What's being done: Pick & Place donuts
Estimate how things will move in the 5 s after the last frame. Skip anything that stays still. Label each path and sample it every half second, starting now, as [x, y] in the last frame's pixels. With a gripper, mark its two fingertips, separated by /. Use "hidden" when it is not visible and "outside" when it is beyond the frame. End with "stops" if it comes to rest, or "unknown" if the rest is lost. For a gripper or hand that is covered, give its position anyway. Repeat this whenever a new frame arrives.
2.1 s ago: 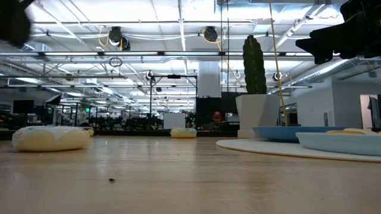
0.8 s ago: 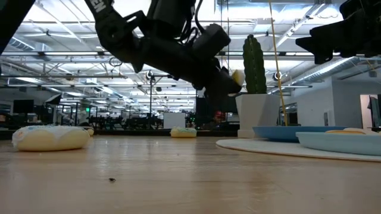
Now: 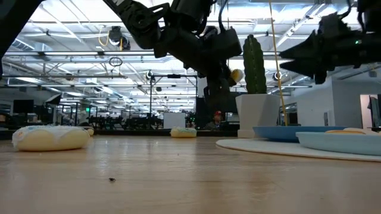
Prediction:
cream-iced donut: [234, 78] [233, 81] [232, 82] [232, 82] [240, 80] [267, 74] [346, 87] [374, 114] [380, 132] stops
robot's left gripper: [236, 80]/[237, 84] [235, 83]/[236, 87] [233, 86]/[234, 89] [232, 86]/[233, 90] [232, 70]/[234, 74] [230, 27]/[232, 27] [213, 40]/[215, 41] [214, 39]/[216, 41] [201, 30]/[202, 30] [137, 36]/[139, 35] [133, 50]/[136, 49]
robot's right gripper: [279, 59]/[280, 66] [254, 66]/[256, 73] [231, 67]/[233, 75] [231, 75]/[233, 80] [234, 67]/[235, 68] [271, 64]/[271, 64] [348, 69]/[348, 69] [360, 85]/[348, 96] [345, 40]/[323, 61] [302, 25]/[296, 32] [300, 49]/[298, 54]

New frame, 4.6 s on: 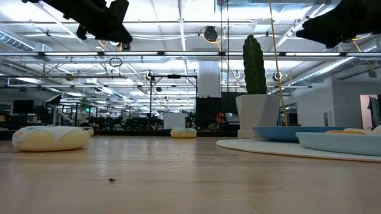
golden yellow donut: [82, 132] [82, 132] [82, 132] [82, 132] [82, 132] [82, 132] [82, 132] [92, 127] [104, 122] [141, 88] [195, 34]
robot's left gripper: [132, 41]/[135, 40] [134, 51]/[136, 50] [139, 54]/[141, 53] [132, 68]/[135, 67] [107, 98]/[111, 98] [87, 118]/[102, 122] [78, 128]/[90, 135] [80, 134]/[88, 138] [91, 133]/[91, 133] [159, 85]/[159, 85] [202, 2]/[201, 1]
robot's right gripper: [303, 26]/[298, 33] [299, 52]/[297, 57] [309, 44]/[299, 50] [311, 40]/[299, 48] [309, 40]/[299, 49] [309, 40]/[299, 49] [309, 40]/[299, 49] [309, 40]/[299, 49] [309, 40]/[299, 49] [309, 40]/[299, 49] [306, 41]/[297, 50]

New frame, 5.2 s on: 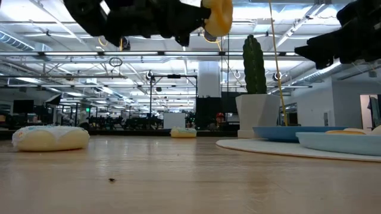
golden yellow donut: [217, 13] [221, 11] [221, 11] [221, 13] [221, 16] [239, 47] [257, 75] [275, 102] [283, 120] [279, 123] [280, 129]
robot's left gripper: [213, 12]/[213, 12] [219, 18]/[219, 18] [215, 11]/[215, 10] [216, 13]/[216, 13] [216, 15]/[216, 15] [219, 17]/[214, 8] [219, 27]/[215, 18] [220, 28]/[216, 19] [219, 32]/[215, 23] [219, 32]/[215, 23] [214, 66]/[216, 62]
robot's right gripper: [306, 40]/[297, 47] [294, 39]/[290, 50] [274, 34]/[269, 46] [244, 6]/[236, 23] [225, 14]/[220, 25] [242, 49]/[242, 49] [281, 93]/[281, 93] [285, 109]/[286, 104] [281, 108]/[288, 101] [287, 102]/[294, 104] [262, 73]/[265, 82]

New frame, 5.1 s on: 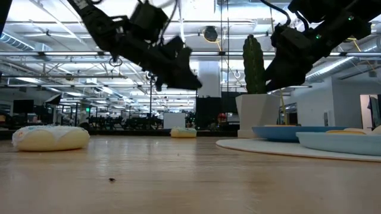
green-iced donut: [183, 133] [183, 133] [183, 133] [184, 133] [184, 133] [187, 126] [198, 95] [209, 70] [217, 67] [221, 66] [222, 68]
robot's left gripper: [202, 86]/[206, 84] [185, 90]/[189, 90] [178, 122]/[187, 120] [179, 131]/[194, 131] [181, 135]/[193, 135] [188, 135]/[189, 135] [200, 105]/[200, 105] [212, 66]/[212, 66] [217, 64]/[217, 64] [221, 61]/[221, 61] [221, 60]/[221, 60]
robot's right gripper: [263, 75]/[265, 84] [260, 81]/[263, 88] [260, 80]/[262, 87] [260, 81]/[262, 87] [260, 80]/[262, 87] [260, 80]/[262, 87] [255, 74]/[257, 81] [254, 77]/[248, 72] [236, 63]/[235, 49] [233, 70]/[229, 57] [233, 67]/[233, 63]

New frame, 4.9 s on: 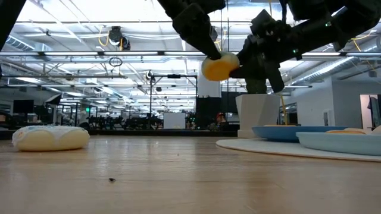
green-iced donut: [220, 66] [229, 76] [249, 68] [267, 40] [271, 36] [276, 38] [281, 50] [289, 85] [299, 116] [301, 118] [302, 122]
robot's left gripper: [220, 61]/[220, 61] [224, 49]/[225, 49] outside [182, 2]/[181, 0] [123, 22]/[122, 20] [102, 37]/[102, 36] [102, 45]/[101, 44] stops
robot's right gripper: [233, 68]/[232, 61] [235, 67]/[235, 67] [261, 61]/[261, 61] [280, 35]/[280, 35] [280, 36]/[280, 36] [285, 38]/[285, 38] [288, 48]/[288, 48] [298, 85]/[298, 85] [304, 106]/[304, 106] [306, 107]/[306, 106] [311, 117]/[315, 113]

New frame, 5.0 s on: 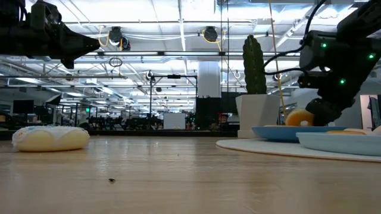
golden yellow donut: [280, 130] hidden [270, 130] stops
dark blue plate: [299, 134] [298, 131] [294, 133] [291, 134] stops
robot's right gripper: [311, 117]/[315, 113] [317, 128]/[324, 124] [309, 118]/[317, 117] [302, 105]/[310, 105] [287, 88]/[292, 93] [272, 53]/[270, 64] [295, 39]/[281, 51] [307, 36]/[291, 47] [299, 57]/[291, 65] [298, 60]/[290, 68] [298, 60]/[290, 69]

